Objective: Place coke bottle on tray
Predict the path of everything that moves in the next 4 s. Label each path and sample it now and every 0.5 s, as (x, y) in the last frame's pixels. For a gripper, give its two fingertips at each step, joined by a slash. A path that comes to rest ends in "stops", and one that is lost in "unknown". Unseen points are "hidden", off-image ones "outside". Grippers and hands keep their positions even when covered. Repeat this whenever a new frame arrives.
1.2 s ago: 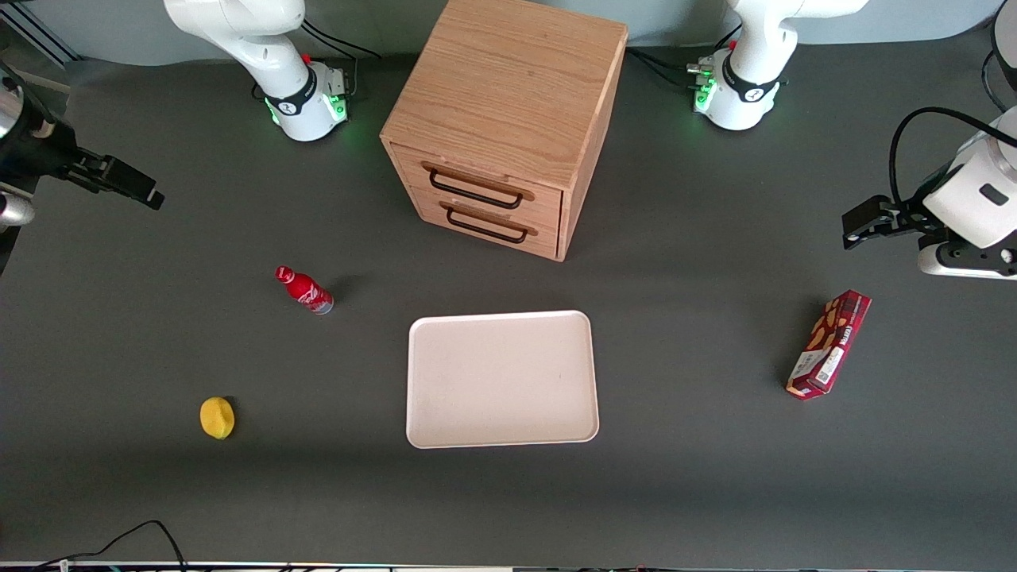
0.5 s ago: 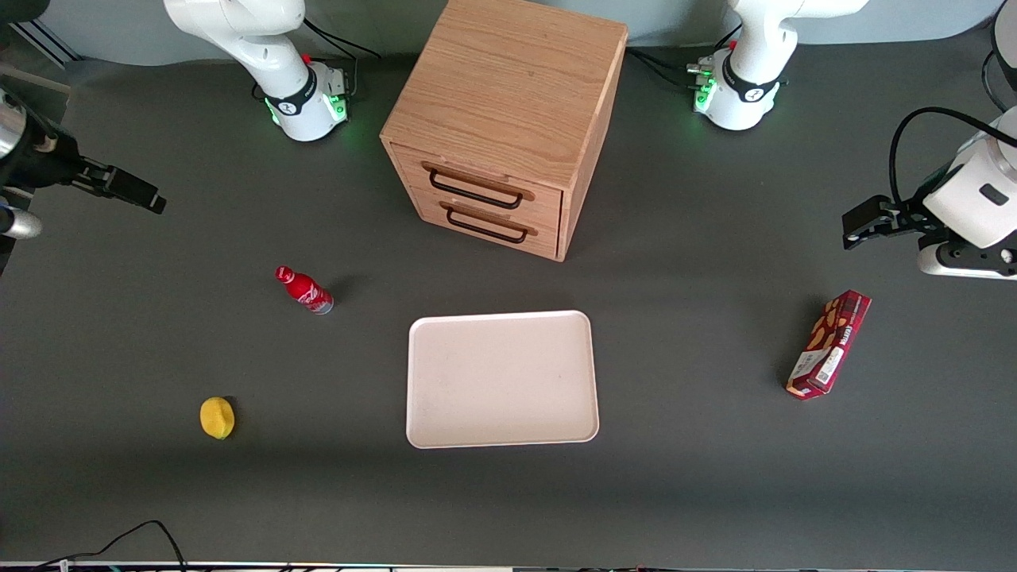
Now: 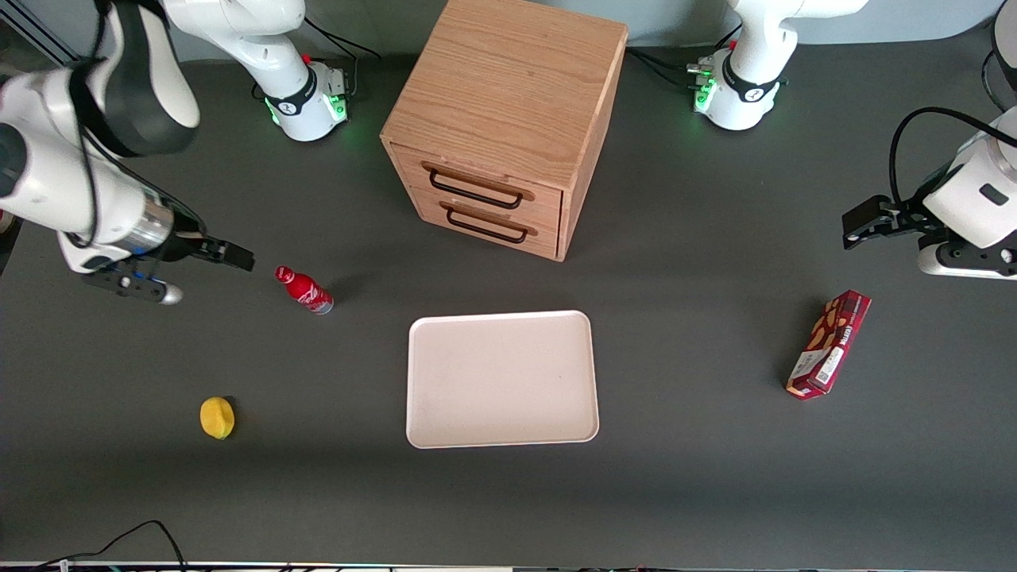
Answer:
red coke bottle: (307, 291) (307, 291) (303, 288) (308, 293) (347, 334) (386, 375) (415, 406) (418, 410) (420, 415)
left gripper: (251, 268)/(253, 256) (292, 282)/(296, 273) (293, 280)/(298, 272) (295, 286)/(300, 277) (333, 334)/(339, 324) (371, 382)/(377, 372) (385, 405)/(391, 394) (333, 357)/(339, 345) (281, 309)/(287, 295)

